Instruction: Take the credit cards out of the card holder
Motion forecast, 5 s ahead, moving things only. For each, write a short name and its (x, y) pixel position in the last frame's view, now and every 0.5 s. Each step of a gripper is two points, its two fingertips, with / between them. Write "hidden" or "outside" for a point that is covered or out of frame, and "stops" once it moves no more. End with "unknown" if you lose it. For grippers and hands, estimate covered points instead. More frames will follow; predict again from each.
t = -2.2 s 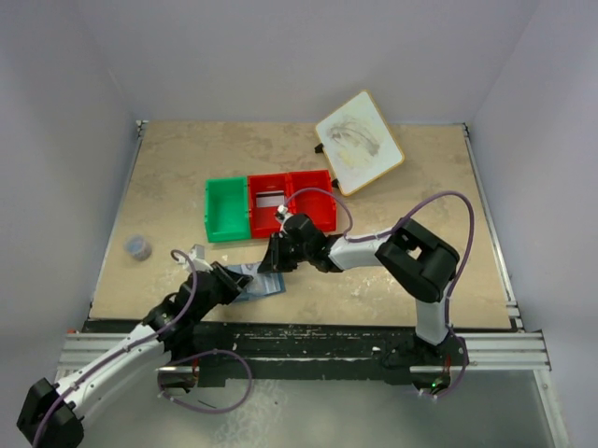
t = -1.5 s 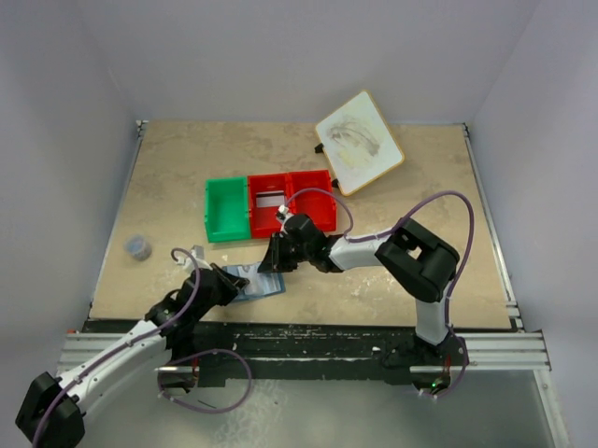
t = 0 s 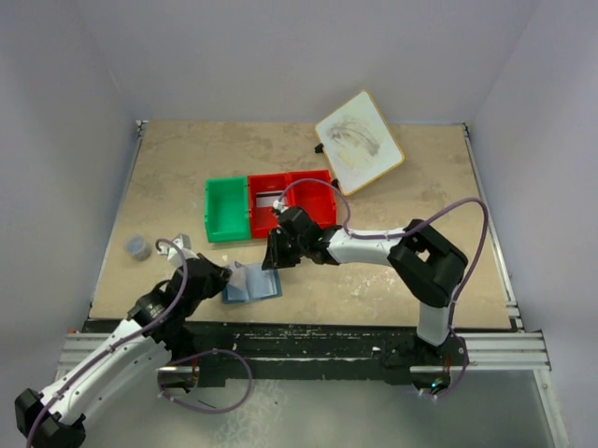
robot's left gripper: (228, 271)/(229, 271) (228, 272)/(229, 271) (228, 285)/(233, 281) (226, 285)/(227, 284) (223, 276)/(225, 276) (221, 280)/(223, 278) (225, 283)/(235, 277) (223, 275)/(232, 268) (228, 282)/(237, 276) stops
robot's right gripper: (263, 267)/(268, 266) (252, 265)/(257, 265) (244, 278)/(250, 277) (245, 281)/(249, 280) stops

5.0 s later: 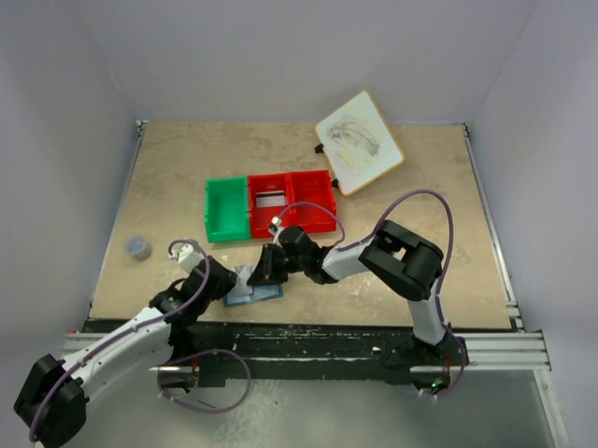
silver credit card: (242, 280) (245, 277) (256, 253) (279, 203) hidden hidden hidden hidden hidden hidden (270, 201)
robot's left gripper: (230, 280)/(235, 276) (232, 280)/(236, 277) (226, 280)/(233, 275) (227, 274)/(238, 268) (226, 270)/(241, 262) (220, 265)/(236, 256) (215, 262)/(232, 251) (213, 263)/(230, 253) (212, 263)/(229, 252) (212, 264)/(230, 253) (225, 263)/(242, 253)
robot's right gripper: (249, 282)/(251, 282) (248, 281)/(248, 281) (261, 261)/(261, 261) (284, 205)/(284, 205) (277, 201)/(277, 201) (272, 190)/(272, 190) (271, 189)/(271, 189) (270, 191)/(270, 191) (272, 194)/(272, 188) (267, 188)/(269, 175) (272, 183)/(288, 167)

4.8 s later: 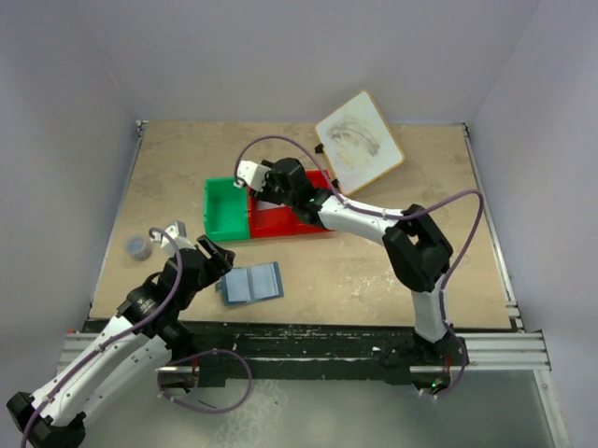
blue card holder: (252, 284) (252, 284) (252, 284) (253, 285) (257, 283) (259, 281) (261, 279) stops
robot's left gripper: (215, 264)/(232, 253) (237, 265)/(254, 257) (223, 275)/(240, 266) (221, 286)/(235, 278) (227, 283)/(235, 279) (231, 282)/(235, 280) (233, 281)/(237, 278) (233, 281)/(238, 278) (228, 261)/(242, 252) (253, 273)/(264, 266) (255, 278)/(263, 273)
robot's right gripper: (267, 186)/(273, 171) (282, 205)/(302, 196) (263, 265)/(274, 264) (259, 269)/(270, 270) (263, 274)/(275, 276) (261, 272)/(272, 273) (258, 265)/(270, 266) (263, 264)/(277, 265) (267, 259)/(280, 259) (272, 270)/(279, 270) (274, 270)/(282, 271)

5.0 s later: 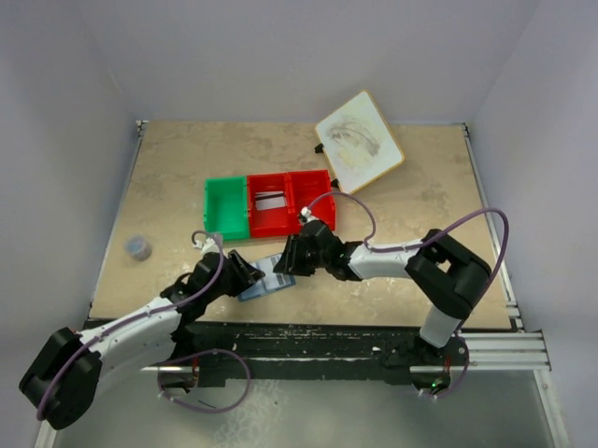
blue card holder: (264, 277) (264, 277) (262, 275) (261, 271) (263, 274) (261, 277) (259, 279) (258, 280) (257, 281) (255, 282) (280, 286)
robot's left gripper: (255, 279)/(263, 274) (259, 279)/(265, 275) (259, 277)/(262, 274) (260, 272)/(262, 269) (262, 276)/(264, 274) (259, 277)/(260, 277) (253, 283)/(254, 283) (248, 286)/(249, 285) (231, 256)/(240, 252) (232, 274)/(241, 271) (260, 283)/(266, 281)
robot's right gripper: (275, 270)/(282, 271) (276, 271)/(280, 271) (276, 270)/(277, 271) (276, 268)/(277, 268) (275, 267)/(276, 267) (273, 267)/(275, 267) (272, 271)/(273, 271) (272, 271)/(274, 271) (275, 262)/(279, 262) (252, 294)/(257, 294) (277, 290)/(281, 292)

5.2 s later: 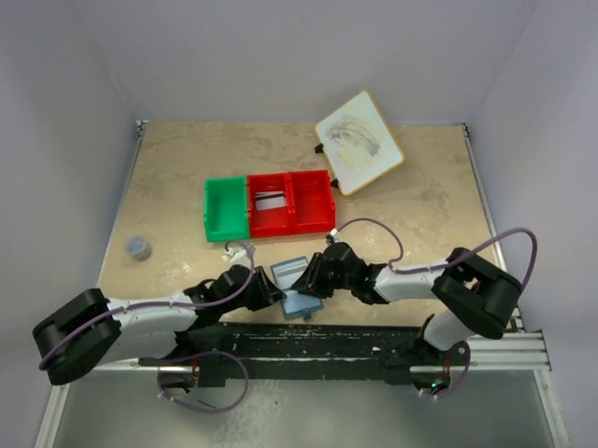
blue card holder: (297, 287) (302, 284) stops
robot's left gripper: (279, 297)/(285, 295) (297, 298)/(304, 297) (282, 264)/(292, 264) (284, 269)/(290, 270) (286, 274)/(290, 274) (285, 277)/(289, 277) (282, 276)/(286, 276) stops
robot's right gripper: (292, 287)/(297, 290) (313, 277)/(320, 281) (309, 275)/(315, 278) (304, 276)/(307, 279) (307, 277)/(308, 279) (307, 278)/(307, 279) (309, 280)/(309, 280) (304, 279)/(305, 280) (303, 279)/(303, 279) stops

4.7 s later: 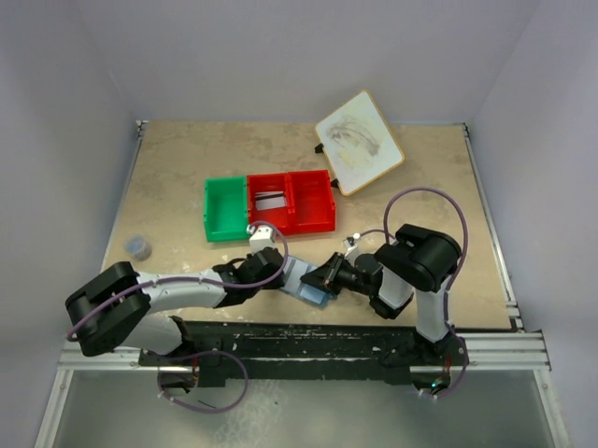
robot's left gripper: (280, 276)/(284, 276) (279, 278)/(285, 278) (275, 284)/(283, 284) (284, 270)/(293, 271) (286, 280)/(290, 281) (283, 278)/(286, 279) (281, 274)/(287, 274) (253, 263)/(262, 261) (252, 265)/(261, 263) (260, 267)/(268, 265) (264, 269)/(273, 267)
robot's right gripper: (300, 277)/(301, 278) (298, 273)/(298, 273) (301, 273)/(302, 274) (304, 273)/(306, 274) (301, 269)/(303, 270) (301, 273)/(301, 273) (299, 270)/(304, 273) (289, 265)/(294, 265) (295, 270)/(295, 270) (299, 272)/(299, 272) (302, 273)/(302, 273)

